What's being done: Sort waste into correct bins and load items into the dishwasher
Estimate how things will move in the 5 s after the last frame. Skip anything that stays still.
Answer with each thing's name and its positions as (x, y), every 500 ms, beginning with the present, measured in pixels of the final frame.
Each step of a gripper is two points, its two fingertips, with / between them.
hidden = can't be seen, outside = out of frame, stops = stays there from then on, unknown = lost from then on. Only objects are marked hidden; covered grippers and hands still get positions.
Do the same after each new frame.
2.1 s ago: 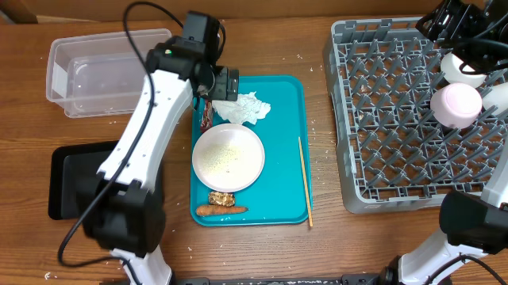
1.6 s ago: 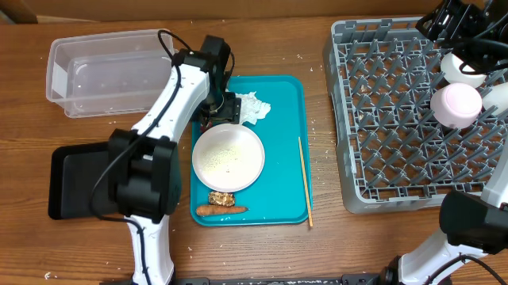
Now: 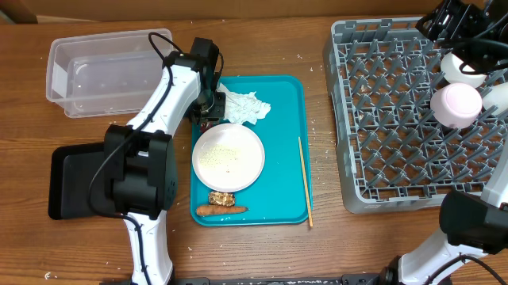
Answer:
red wrapper: (206, 116) (203, 120) (202, 84) hidden (129, 77) stops
crumpled white napkin: (241, 105) (241, 105) (241, 105) (241, 105) (241, 105) (241, 105) (241, 105) (242, 106) (243, 108) (243, 109) (225, 102)
robot's left gripper: (207, 121)/(215, 121) (208, 126)/(208, 126) (205, 86)/(205, 86) (147, 43)/(148, 43) (115, 52)/(146, 39) (208, 61)/(243, 60) (211, 103)/(242, 98) (216, 103)/(237, 98) (214, 103)/(237, 98) (221, 107)/(229, 106) (223, 95)/(223, 95)

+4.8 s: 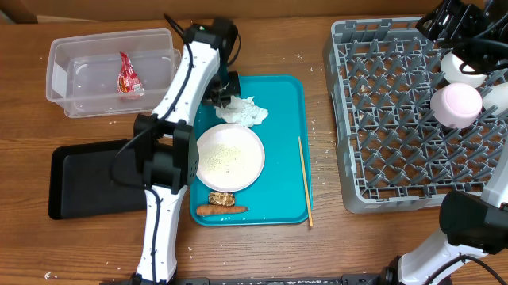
crumpled white napkin: (241, 111) (201, 89) (160, 68) (119, 46) (112, 82) stops
robot's left gripper: (223, 104)/(223, 104) (223, 92)/(223, 92) (203, 47)/(204, 47) (101, 33)/(110, 28) (118, 57)/(147, 43) (228, 84)/(262, 85) (221, 118)/(261, 115) (243, 138)/(276, 138) (243, 140)/(272, 145) (248, 144)/(275, 149) (248, 148)/(269, 153)

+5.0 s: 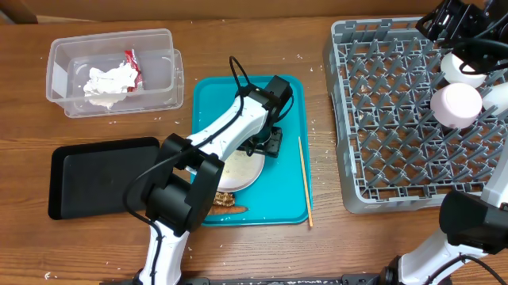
white plate: (229, 158) (229, 158) (229, 140) (231, 135) (226, 134) (224, 133) (221, 123) (223, 112) (213, 111) (186, 124) (157, 139)
rice grains: (231, 161) (231, 161) (231, 149) (228, 139) (224, 138) (221, 136) (219, 129) (221, 119) (215, 124) (189, 137) (159, 152)
robot's left gripper: (248, 148)/(269, 153) (253, 149)/(266, 152) (262, 149)/(264, 150) (264, 146)/(265, 146) (257, 147)/(257, 147) (255, 145)/(255, 145) (253, 134)/(253, 134) (258, 124)/(258, 124) (250, 121)/(250, 121) (196, 102)/(197, 102) (165, 124)/(165, 124)

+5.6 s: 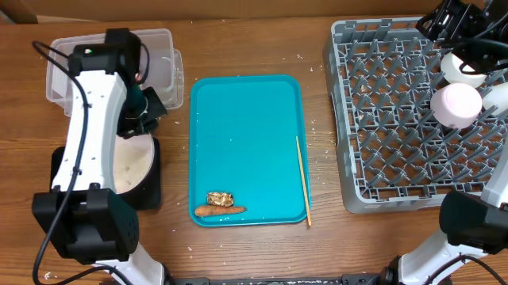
white plate: (121, 158) (121, 162) (119, 163) (116, 159) (112, 154) (107, 149) (102, 143) (105, 154) (115, 158) (165, 130) (230, 97)
rice grains: (123, 170) (121, 181) (118, 185) (114, 186) (111, 187) (110, 185) stops
robot's left gripper: (150, 132)/(150, 132) (143, 137)/(144, 137) (140, 134)/(140, 134) (127, 133)/(127, 132) (111, 128)/(111, 128) (93, 129)/(93, 129) (94, 125)/(94, 124) (97, 132)/(97, 132) (111, 141)/(111, 140) (209, 106)/(209, 106) (263, 115)/(263, 115)

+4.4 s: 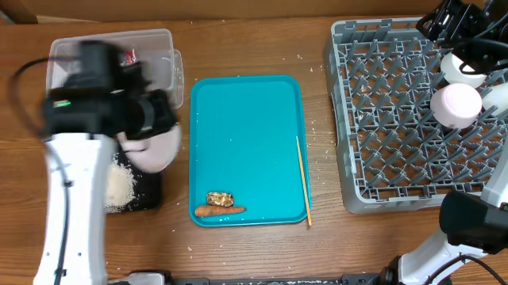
white plate: (149, 139) (230, 95) (231, 107) (231, 119) stops
robot's left gripper: (180, 115)/(180, 115) (263, 112)/(264, 112) (260, 124)/(266, 125) (241, 119)/(256, 124) (176, 69)/(218, 67) (127, 76)/(165, 58) stops
robot's right gripper: (416, 27)/(452, 49) (416, 27)/(452, 49) (416, 27)/(452, 49) (416, 27)/(452, 49) (416, 27)/(452, 49) (416, 27)/(452, 49) (383, 40)/(417, 60) (278, 157)/(316, 151) (265, 176)/(301, 170) stops

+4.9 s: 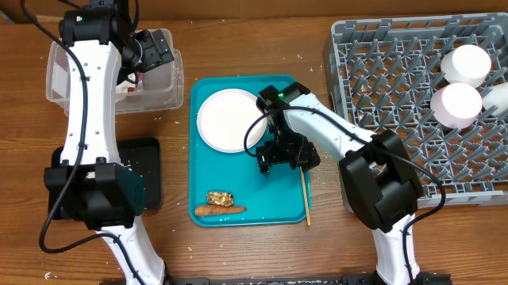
wooden chopstick: (303, 180) (291, 182) (288, 182) (290, 179) (306, 153) (343, 102) (372, 61) (367, 64) (362, 68) (358, 70) (358, 70)
robot's right gripper: (268, 178)/(303, 172) (273, 183)/(300, 178) (281, 186)/(295, 184) (293, 191)/(294, 191) (303, 148)/(304, 148) (380, 48)/(381, 48) (360, 55)/(372, 55) (350, 67)/(367, 67) (290, 99)/(323, 96) (213, 172)/(243, 152) (198, 202)/(228, 182)

